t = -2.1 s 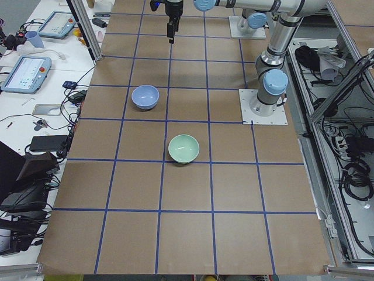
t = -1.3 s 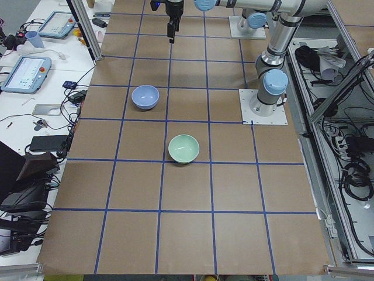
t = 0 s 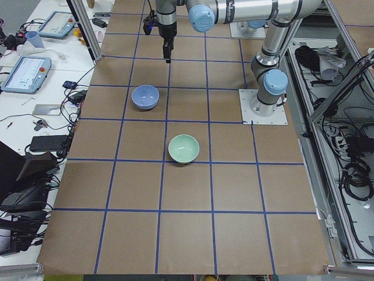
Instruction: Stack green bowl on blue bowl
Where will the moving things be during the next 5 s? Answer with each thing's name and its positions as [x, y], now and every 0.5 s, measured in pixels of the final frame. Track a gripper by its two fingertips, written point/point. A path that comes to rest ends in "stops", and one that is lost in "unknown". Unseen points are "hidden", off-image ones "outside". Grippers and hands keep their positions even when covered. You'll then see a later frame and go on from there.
robot's left gripper: [169, 62]/[171, 50] [168, 95]/[170, 81] [169, 124]/[170, 108] [174, 149]/[174, 133] [178, 168]/[178, 151] [178, 173]/[179, 156] [182, 172]/[183, 155] [186, 171]/[187, 155] [186, 170]/[187, 156] [186, 165]/[187, 162] [186, 165]/[186, 161]

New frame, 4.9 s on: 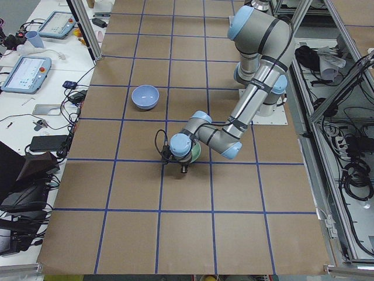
green bowl: [185, 149] [185, 148] [184, 146] [181, 142] [176, 133] [167, 115] [159, 98] [151, 88] [146, 84] [144, 85] [144, 87]
robot's left gripper: [186, 165]/[186, 161] [185, 164]/[185, 161] [184, 163]/[185, 161] [181, 162]/[181, 160] [175, 149]/[175, 148] [165, 128]/[166, 126] [156, 112]/[156, 110] [148, 100]/[148, 99] [146, 99]/[146, 98] stops

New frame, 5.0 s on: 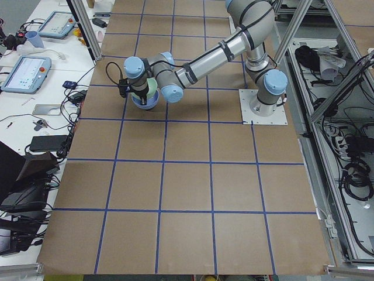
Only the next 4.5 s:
green bowl: [144, 87] [145, 88] [145, 92] [145, 95] stops
robot's left gripper: [145, 102]/[145, 100] [147, 102]/[147, 100] [148, 105]/[148, 99] [148, 105]/[146, 90] [151, 88]/[150, 75] [159, 61]/[160, 49] [167, 49]/[168, 37] [168, 46]/[170, 34] stops

